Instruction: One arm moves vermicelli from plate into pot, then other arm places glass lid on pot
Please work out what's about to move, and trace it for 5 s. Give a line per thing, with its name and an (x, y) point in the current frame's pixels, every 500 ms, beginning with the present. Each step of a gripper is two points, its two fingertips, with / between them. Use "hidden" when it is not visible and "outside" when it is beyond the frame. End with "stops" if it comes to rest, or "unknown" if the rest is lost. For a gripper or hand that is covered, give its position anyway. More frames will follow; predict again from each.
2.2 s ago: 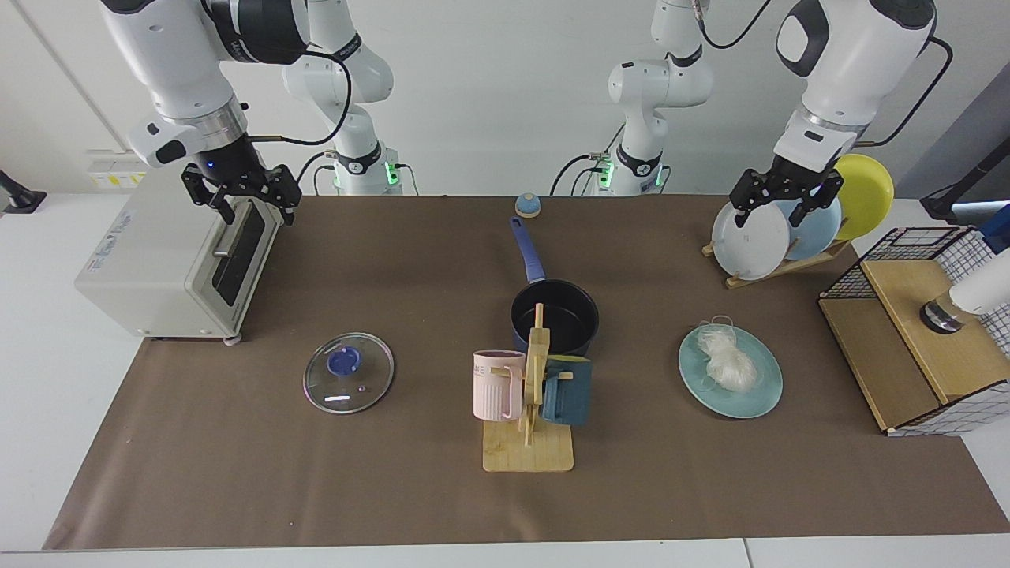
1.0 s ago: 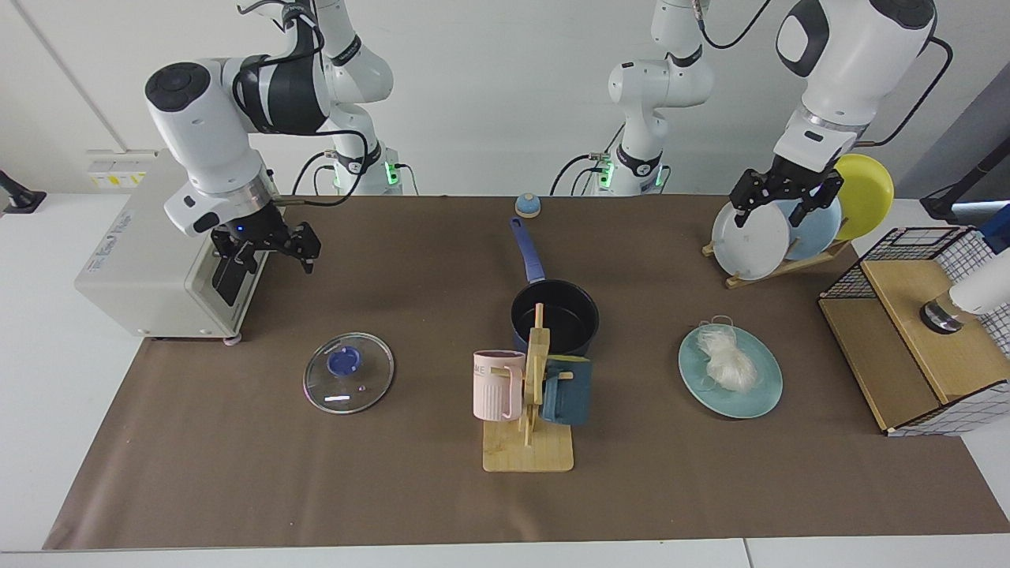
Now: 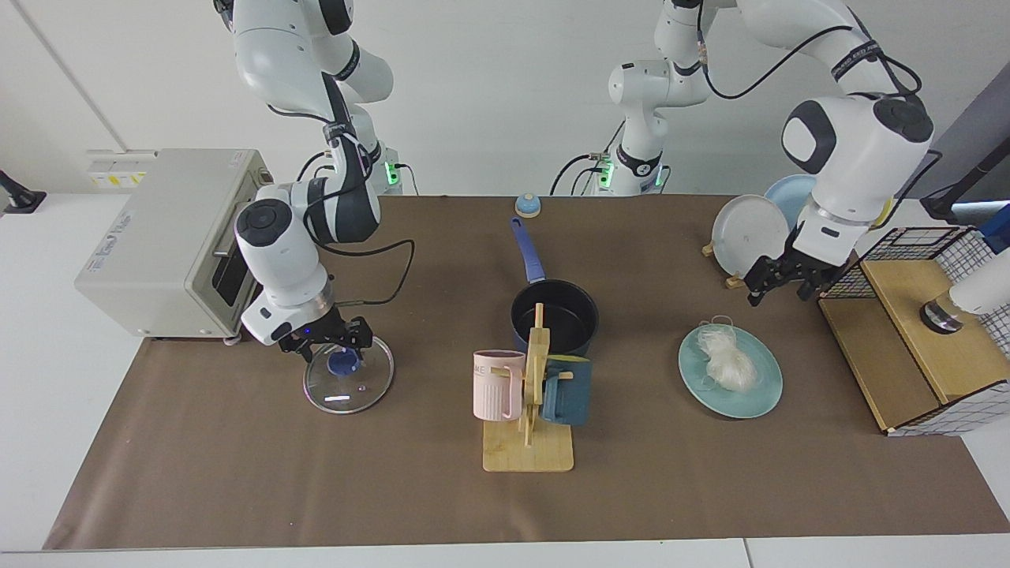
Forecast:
glass lid with blue knob: (349, 372) (349, 372) (349, 372) (349, 372) (348, 372) (344, 367) (337, 348) (334, 320) (337, 300) (344, 294) (358, 292)
white vermicelli bundle: (728, 358) (728, 358) (728, 358) (729, 359) (734, 341) (701, 299) (617, 280) (575, 294) (553, 318) (555, 328) (557, 331)
robot's left gripper: (755, 299)/(801, 294) (735, 362)/(775, 351) (713, 376)/(751, 366) (712, 377)/(745, 369) (728, 363)/(746, 360) (696, 305)/(716, 302) (598, 282)/(618, 281) (560, 295)/(579, 295) (536, 318)/(554, 319) (540, 328)/(557, 328) (541, 329)/(569, 328)
robot's right gripper: (313, 359)/(360, 356) (321, 370)/(368, 367) (322, 369)/(368, 366) (324, 368)/(369, 365) (332, 369)/(365, 367) (337, 366)/(358, 364) (329, 346)/(352, 344) (327, 315)/(350, 314) (331, 296)/(353, 296) (335, 293)/(357, 292) (349, 291)/(371, 290)

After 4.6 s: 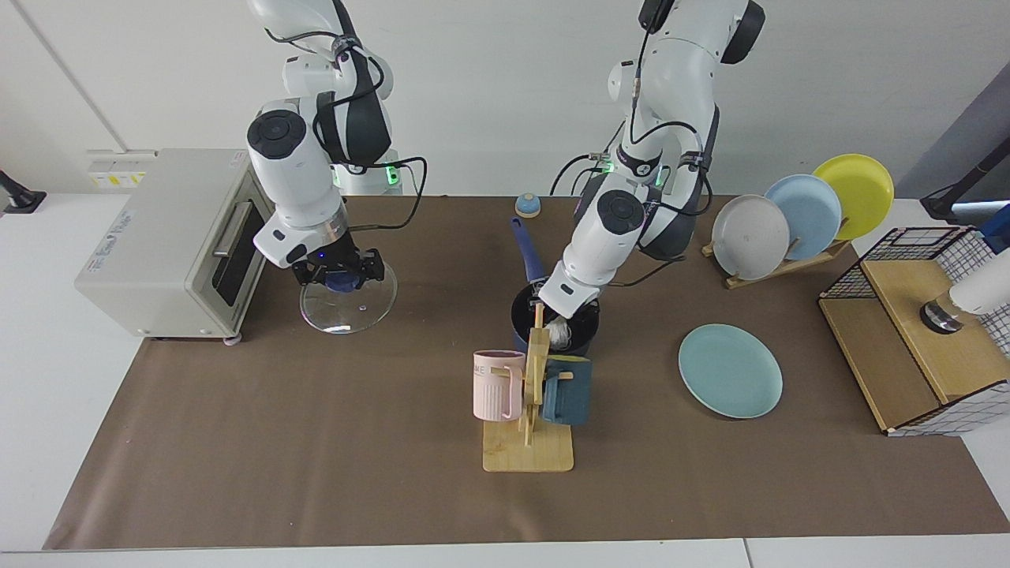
glass lid with blue knob: (347, 293) (362, 292) (403, 282) (444, 276) (500, 276) (543, 294) (554, 309) stops
robot's left gripper: (541, 329)/(558, 329) (548, 325)/(585, 323) (632, 288)/(677, 282) (728, 264)/(776, 262) (749, 262)/(797, 261) (745, 262)/(796, 263) stops
robot's right gripper: (339, 292)/(361, 291) (353, 290)/(375, 289) (393, 281)/(415, 280) (455, 266)/(476, 268) (511, 274)/(533, 278) (539, 290)/(560, 295) (545, 305)/(565, 309) stops

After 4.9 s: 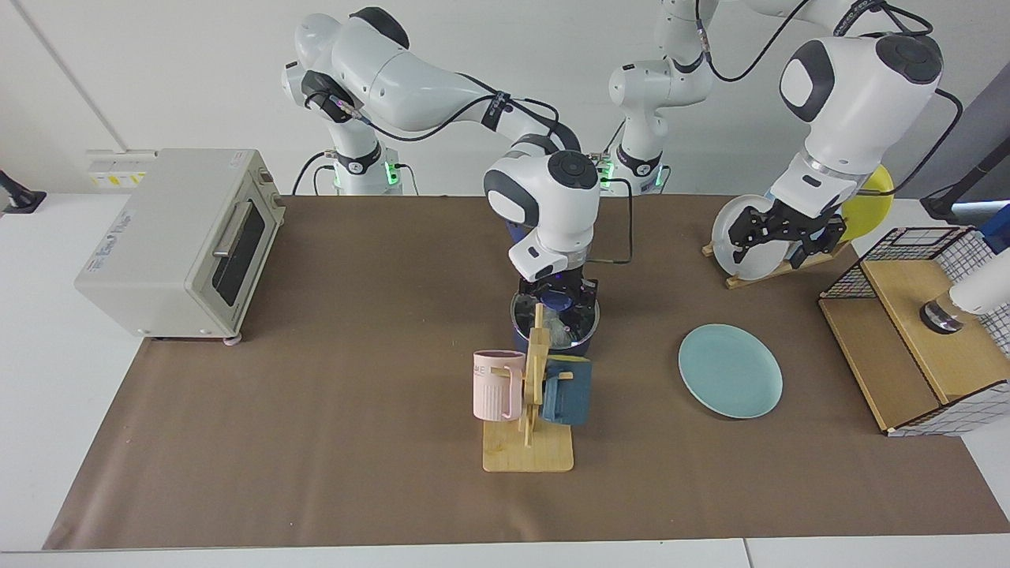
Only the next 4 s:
robot's right gripper: (546, 308)/(566, 313) (540, 308)/(570, 315) (533, 301)/(576, 311) (517, 278)/(564, 287) (450, 283)/(502, 290) (347, 289)/(404, 292) (250, 260)/(312, 261) (213, 217)/(272, 218) (205, 201)/(261, 204)

